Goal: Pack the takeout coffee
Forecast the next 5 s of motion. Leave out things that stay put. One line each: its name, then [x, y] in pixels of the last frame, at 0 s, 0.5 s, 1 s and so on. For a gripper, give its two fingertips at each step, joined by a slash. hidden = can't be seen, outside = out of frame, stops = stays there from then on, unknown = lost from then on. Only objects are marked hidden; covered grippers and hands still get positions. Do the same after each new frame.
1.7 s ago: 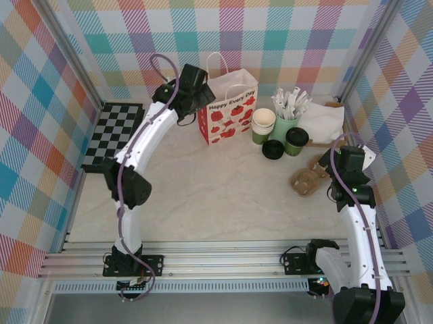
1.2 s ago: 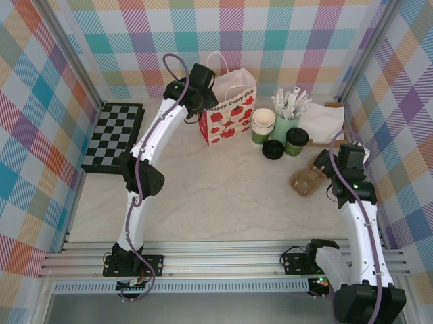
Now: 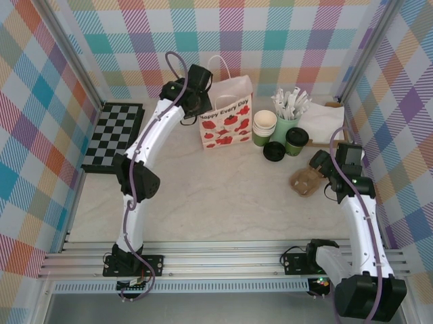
red and white paper bag: [225, 111] [207, 142] [205, 149] stops
brown pulp cup carrier: [314, 174] [314, 174] [305, 180] [293, 186] [278, 196] [276, 198] [270, 200] [263, 203] [264, 203] [265, 199] [269, 183]
robot's left gripper: [198, 108]/[198, 108] [171, 142]/[172, 141] [168, 155]/[190, 142] [144, 150]/[166, 134] [144, 147]/[166, 133] [145, 148]/[167, 134] [145, 148]/[167, 133] [143, 150]/[165, 134] [143, 150]/[164, 134] [141, 149]/[163, 134] [145, 125]/[170, 116]
robot's right gripper: [319, 159]/[342, 174] [299, 158]/[319, 171] [278, 177]/[299, 188] [250, 190]/[271, 198] [237, 192]/[259, 195] [265, 194]/[285, 195] [251, 204]/[269, 202] [255, 208]/[271, 204] [257, 208]/[269, 204] [259, 204]/[266, 202] [265, 190]/[272, 188]

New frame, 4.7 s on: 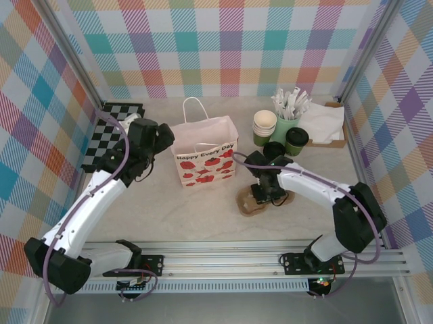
red and white paper bag: [206, 149] [206, 149] [208, 152] [211, 155] [216, 159] [221, 163] [223, 162] [228, 161] [232, 162] stops
brown pulp cup carrier: [265, 197] [271, 173] [266, 154] [261, 134] [246, 126] [228, 128] [228, 137] [231, 146] [231, 150] [231, 152] [232, 154]
robot's left gripper: [140, 145]/[163, 131] [156, 118]/[182, 116] [190, 96]/[201, 103] [207, 102]/[207, 102] [212, 107]/[212, 107] [212, 107]/[212, 107] [211, 105]/[211, 105] [213, 104]/[213, 104] [212, 97]/[212, 97] [211, 104]/[219, 103] [185, 129]/[203, 141]
robot's right gripper: [261, 200]/[268, 198] [265, 175]/[272, 174] [267, 141]/[275, 141] [257, 134]/[265, 134] [235, 122]/[243, 121] [215, 133]/[221, 132] [219, 144]/[226, 144] [226, 152]/[233, 152] [224, 158]/[232, 156] [228, 162]/[235, 160] [228, 162]/[235, 161]

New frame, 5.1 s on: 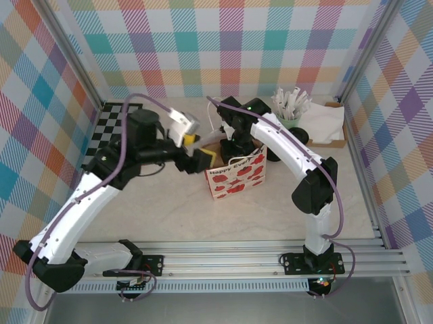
brown pulp cup carrier: [232, 154] [232, 154] [233, 155] [233, 159] [233, 163] [232, 162] [232, 162] [231, 163] [230, 167] [230, 172] [231, 177]
robot's left gripper: [200, 139]/[215, 155] [234, 156]/[241, 169] [235, 166]/[235, 166] [240, 173]/[240, 173] [228, 162]/[233, 180] [182, 130]/[200, 131] [193, 141]/[205, 143] [195, 143]/[195, 143] [199, 142]/[199, 142] stops
robot's right gripper: [228, 163]/[235, 161] [228, 163]/[236, 161] [229, 165]/[236, 163] [230, 169]/[237, 167] [231, 173]/[238, 171] [228, 171]/[235, 170] [228, 171]/[235, 169] [228, 173]/[235, 171] [228, 178]/[235, 176] [229, 186]/[236, 184] [230, 188]/[237, 187]

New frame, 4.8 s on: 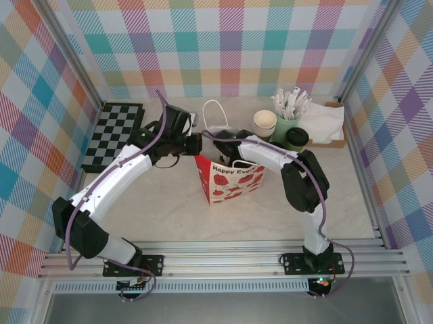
brown pulp cup carrier: [231, 176] [231, 178] [231, 178] [229, 180] [224, 179] [225, 179] stops
robot's right gripper: [230, 188]/[237, 186] [229, 190]/[237, 188] [218, 181]/[235, 177] [228, 187]/[231, 186] [224, 185]/[226, 184] [226, 184]/[229, 183] [227, 185]/[228, 184] [226, 187]/[228, 187] [228, 191]/[229, 190] [227, 195]/[230, 194] [224, 188]/[228, 187]

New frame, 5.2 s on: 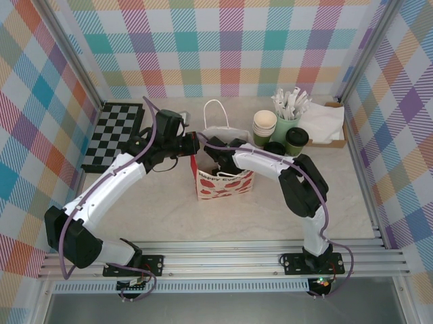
red and white paper bag: [223, 163] [227, 159] [226, 158] [226, 158] [227, 158] [227, 158] [227, 158] [227, 159] [227, 158] [221, 157] [214, 161]
brown pulp cup carrier: [224, 181] [228, 178] [226, 175] [227, 176] [227, 177] [227, 177] [227, 177] [227, 177] [226, 177] [221, 175] [215, 176]
robot's left gripper: [198, 143]/[198, 143] [200, 143]/[200, 143] [199, 141]/[199, 141] [197, 142]/[197, 142] [198, 142]/[198, 142] [188, 140]/[209, 141] [184, 151]/[203, 149] [189, 155]/[194, 154] [192, 148]/[192, 148] [184, 138]/[198, 138] [145, 136]/[172, 128]
robot's right gripper: [223, 186]/[228, 185] [211, 173]/[224, 170] [201, 160]/[225, 155] [205, 140]/[230, 134] [230, 133]/[256, 127] [246, 147]/[268, 144] [236, 133]/[256, 126] [231, 133]/[241, 121] [240, 136]/[241, 134] [240, 135]/[240, 135] [240, 149]/[241, 149]

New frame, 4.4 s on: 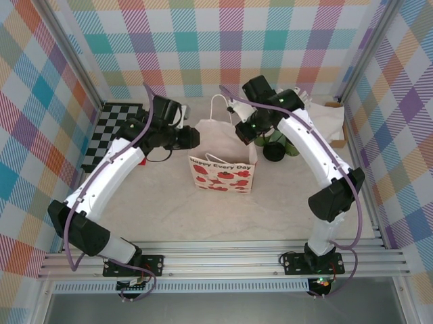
red and white paper bag: [223, 157] [215, 160] [210, 163] [210, 163] [212, 162] [216, 160] [213, 157] stops
brown pulp cup carrier: [223, 175] [217, 176] [212, 177] [212, 177] [214, 176] [217, 174] [215, 172] stops
robot's left gripper: [190, 140]/[197, 140] [149, 135]/[176, 127] [138, 157]/[163, 144] [150, 189]/[168, 171] [168, 190]/[185, 172] [172, 180]/[189, 163] [165, 179]/[182, 162] [155, 181]/[172, 163] [135, 177]/[151, 157] [139, 152]/[158, 142] [142, 145]/[162, 137]
robot's right gripper: [240, 136]/[240, 135] [241, 145]/[242, 145] [227, 152]/[248, 150] [220, 140]/[236, 130] [227, 143]/[230, 142] [235, 145]/[237, 145] [228, 144]/[231, 144] [218, 142]/[235, 138] [268, 129]/[295, 128] [296, 137]/[318, 148] [292, 134]/[311, 144]

